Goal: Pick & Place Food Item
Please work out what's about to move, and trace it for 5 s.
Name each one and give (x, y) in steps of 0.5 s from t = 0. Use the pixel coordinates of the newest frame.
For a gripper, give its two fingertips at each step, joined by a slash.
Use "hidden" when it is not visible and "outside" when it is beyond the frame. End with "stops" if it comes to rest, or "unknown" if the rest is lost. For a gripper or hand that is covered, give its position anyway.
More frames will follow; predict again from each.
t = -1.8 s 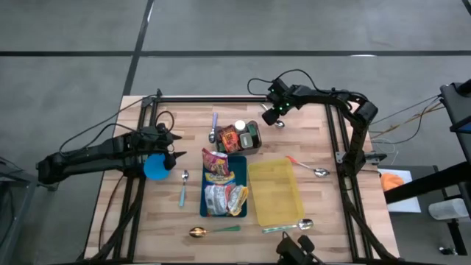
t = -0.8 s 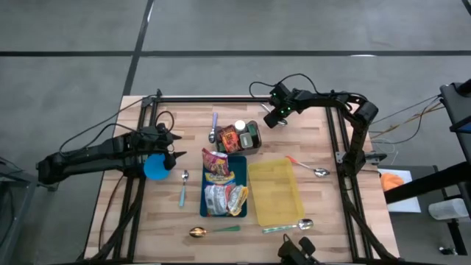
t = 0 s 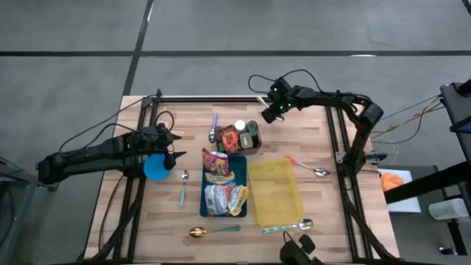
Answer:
white-handled spoon: (272, 110) (272, 111) (277, 136) (275, 162) (274, 179) (274, 188) stops
robot's right gripper: (270, 111)/(270, 111) (270, 110)/(270, 110) (276, 138)/(276, 138) (275, 163)/(275, 163) (273, 183)/(273, 183) (273, 190)/(273, 190) (271, 191)/(276, 189) (273, 185)/(278, 182) (292, 180)/(297, 175) (312, 175)/(317, 169) (312, 172)/(316, 168)

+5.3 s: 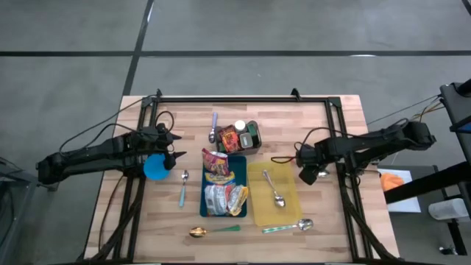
red-handled spoon: (309, 167) (309, 167) (309, 167) (308, 166) (308, 166) (305, 164) (298, 155) (288, 156) (276, 171) (274, 182) (275, 187)
robot's right gripper: (310, 170)/(314, 165) (309, 172)/(312, 167) (309, 173)/(313, 168) (310, 171)/(310, 171) (310, 171)/(310, 171) (306, 168)/(306, 168) (300, 159)/(301, 159) (290, 158)/(290, 157) (278, 176)/(279, 175) (276, 192)/(277, 192) (277, 193)/(278, 192)

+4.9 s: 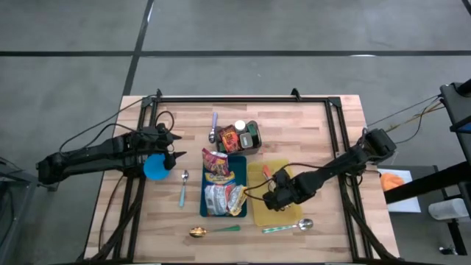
robot's right gripper: (277, 193)/(278, 192) (276, 193)/(279, 192) (275, 193)/(280, 191) (272, 177)/(275, 174) (264, 162)/(267, 157) (249, 161)/(252, 156) (247, 154)/(250, 150) (250, 139)/(253, 134) (260, 120)/(263, 116) (254, 106)/(256, 102) (231, 84)/(234, 81)

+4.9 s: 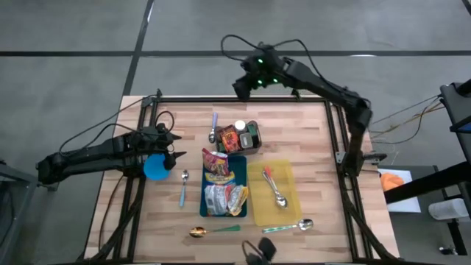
robot's left gripper: (182, 138)/(186, 152) (182, 138)/(186, 152) (182, 138)/(186, 152) (182, 138)/(186, 152) (182, 138)/(186, 152) (182, 138)/(186, 152) (180, 134)/(186, 148) (185, 139)/(191, 141) (185, 137)/(191, 141) (187, 137)/(191, 140) (189, 131)/(198, 132)
robot's right gripper: (234, 86)/(237, 83) (235, 81)/(238, 78) (254, 79)/(257, 76) (276, 86)/(279, 82) (283, 87)/(285, 83) (279, 88)/(281, 86) (273, 94)/(275, 92) (266, 104)/(269, 102) (262, 120)/(264, 118) stops

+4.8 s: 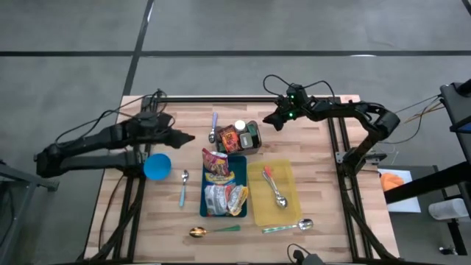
purple-handled spoon: (213, 128) (213, 128) (213, 128) (213, 128) (213, 128) (212, 128) (205, 128) (204, 125) (203, 123) (203, 100) (221, 105)
robot's left gripper: (188, 134)/(195, 137) (192, 128)/(203, 127) (193, 126)/(206, 124) (198, 129)/(210, 129) (203, 126)/(216, 127) (203, 128)/(216, 129) (201, 130)/(206, 130) (204, 130)/(204, 130) (204, 127)/(205, 127) (203, 103)/(204, 103) (220, 110)/(221, 110)

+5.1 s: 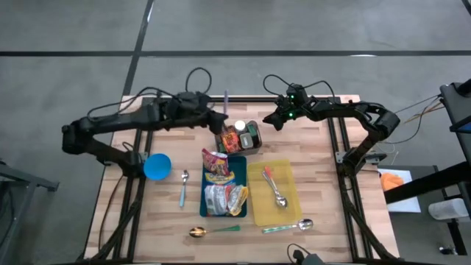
purple-handled spoon: (225, 108) (247, 135) (268, 163) (265, 175) (262, 186) (260, 193) (262, 192) stops
robot's left gripper: (225, 114)/(226, 114) (252, 139)/(253, 139) (268, 165)/(269, 165) (267, 186)/(268, 186) (261, 192)/(262, 192) (258, 192)/(263, 192) (260, 187)/(267, 187) (249, 168)/(257, 169) (210, 155)/(218, 156) (188, 159)/(196, 160) (184, 176)/(192, 176)

